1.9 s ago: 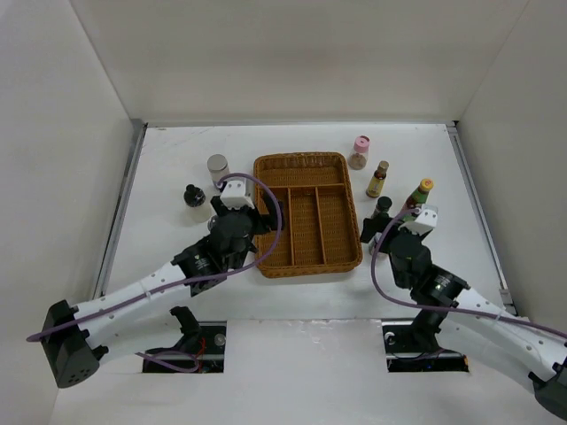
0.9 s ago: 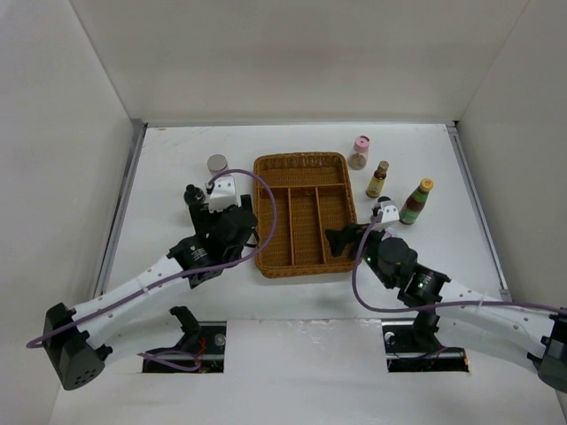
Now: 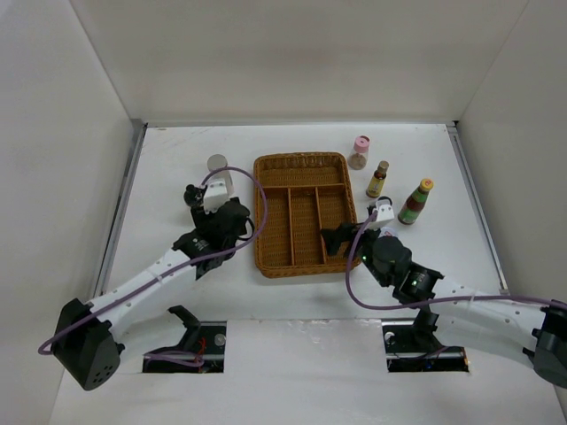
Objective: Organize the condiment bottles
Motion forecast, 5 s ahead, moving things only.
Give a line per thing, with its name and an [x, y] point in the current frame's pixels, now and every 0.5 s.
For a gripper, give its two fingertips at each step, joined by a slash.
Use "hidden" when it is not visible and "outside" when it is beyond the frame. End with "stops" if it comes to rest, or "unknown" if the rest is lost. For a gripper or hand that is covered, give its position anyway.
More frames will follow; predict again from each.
short white-lidded jar: [381, 243] [381, 243] [381, 243] [381, 243] [381, 243] hidden [318, 162] hidden [305, 171] stops
robot's left gripper: [211, 222]/[233, 218] [253, 155]/[274, 152] [268, 156]/[288, 154] [262, 163]/[294, 162] [255, 190]/[288, 189] [242, 209]/[272, 207] [227, 214]/[256, 209] stops
robot's right gripper: [321, 229]/[345, 224] [321, 229]/[345, 224] [323, 229]/[347, 225] [364, 218]/[394, 225] [376, 228]/[403, 236] [371, 224]/[393, 229] [308, 144]/[328, 144] [297, 163]/[316, 162] [301, 151]/[326, 151] [360, 128]/[386, 130] [353, 143]/[377, 143]

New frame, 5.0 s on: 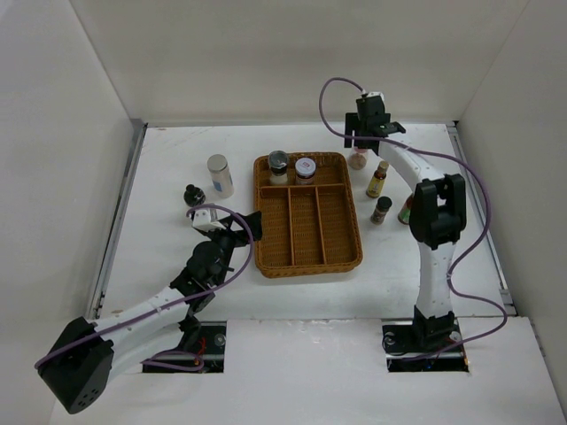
pink-capped spice jar: [359, 152] [357, 148] [351, 117] [328, 170] [326, 172] [326, 172] [326, 172] [326, 172] [326, 172] [326, 172] hidden
green-labelled sauce bottle with yellow cap: [415, 202] [415, 202] [415, 202] [415, 202] [415, 202] [415, 202] [415, 202] hidden [380, 180] [337, 183] [331, 189]
robot's right gripper: [353, 143]/[376, 143] [354, 141]/[368, 142] [346, 108]/[363, 108] [325, 164]/[340, 163] [326, 162]/[351, 162] [412, 170]/[442, 184] [418, 183]/[438, 193] [424, 176]/[436, 181] [378, 149]/[392, 151] [335, 159]/[347, 159] [324, 171]/[338, 171]

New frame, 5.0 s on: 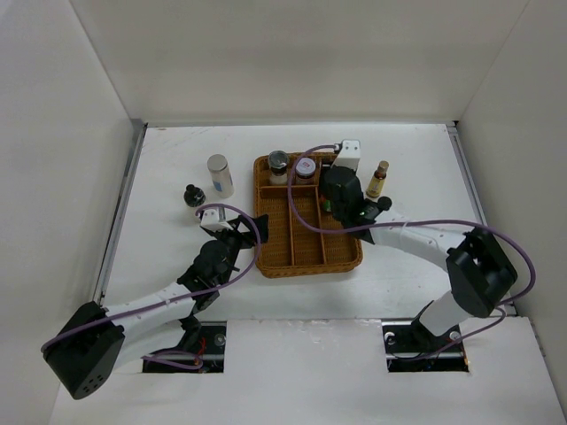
small yellow-labelled bottle: [377, 180] hidden [377, 180] [379, 179] [360, 207] [346, 216] [341, 219] [340, 219] [340, 219] hidden [340, 219]
small black-capped pepper jar: [381, 211] hidden [381, 211] [381, 211] hidden [381, 211] [381, 211] [380, 207] [378, 193] [314, 188] hidden
robot's left gripper: [239, 218]/[266, 214] [239, 218]/[266, 215] [239, 218]/[266, 215] [239, 218]/[266, 215] [240, 218]/[267, 214] [240, 218]/[267, 215] [241, 218]/[268, 215] [242, 219]/[269, 216] [242, 219]/[269, 216] [232, 211]/[258, 207] [229, 213]/[255, 207]
robot's right gripper: [325, 171]/[338, 171] [342, 158]/[369, 162] [372, 169]/[393, 174] [380, 166]/[390, 168] [361, 190]/[371, 192] [339, 202]/[349, 203] [347, 186]/[372, 190] [376, 201]/[395, 206] [379, 183]/[394, 187] [298, 192]/[313, 189] [293, 234]/[307, 231]

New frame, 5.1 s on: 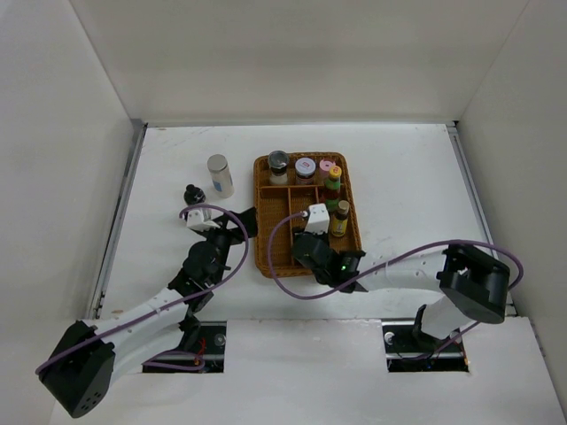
white bottle with black spout cap: [197, 204] [197, 204] hidden hidden hidden hidden hidden [272, 202] hidden [276, 197] [276, 197]
robot's left gripper: [227, 213]/[253, 207] [219, 212]/[245, 203] [189, 186]/[216, 169] [179, 208]/[202, 193] [180, 199]/[204, 186] [187, 198]/[204, 190] [227, 193]/[248, 188] [261, 197]/[280, 195] [259, 190]/[289, 188] [211, 161]/[243, 150] [206, 170]/[234, 163]
robot's right gripper: [296, 240]/[310, 237] [290, 245]/[315, 241] [307, 211]/[335, 205] [307, 222]/[334, 214] [302, 223]/[328, 214] [301, 223]/[326, 215] [314, 219]/[339, 213] [324, 212]/[348, 209] stops

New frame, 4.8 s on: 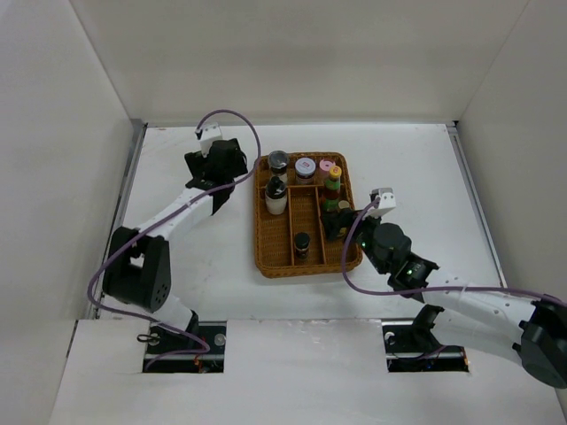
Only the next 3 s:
tall white shaker with silver lid: hidden [219, 175] [243, 198] [271, 227] [275, 232] stops
robot's left gripper: [204, 172]/[234, 163] [207, 170]/[225, 164] [223, 189]/[245, 186] [261, 216]/[282, 219] [261, 218]/[288, 221] [238, 199]/[274, 197] [177, 211]/[206, 190]
robot's right gripper: [321, 215]/[346, 212] [321, 215]/[346, 212] [322, 213]/[347, 210] [330, 208]/[355, 206] [330, 208]/[355, 207] [338, 205]/[363, 205] [354, 201]/[380, 204]

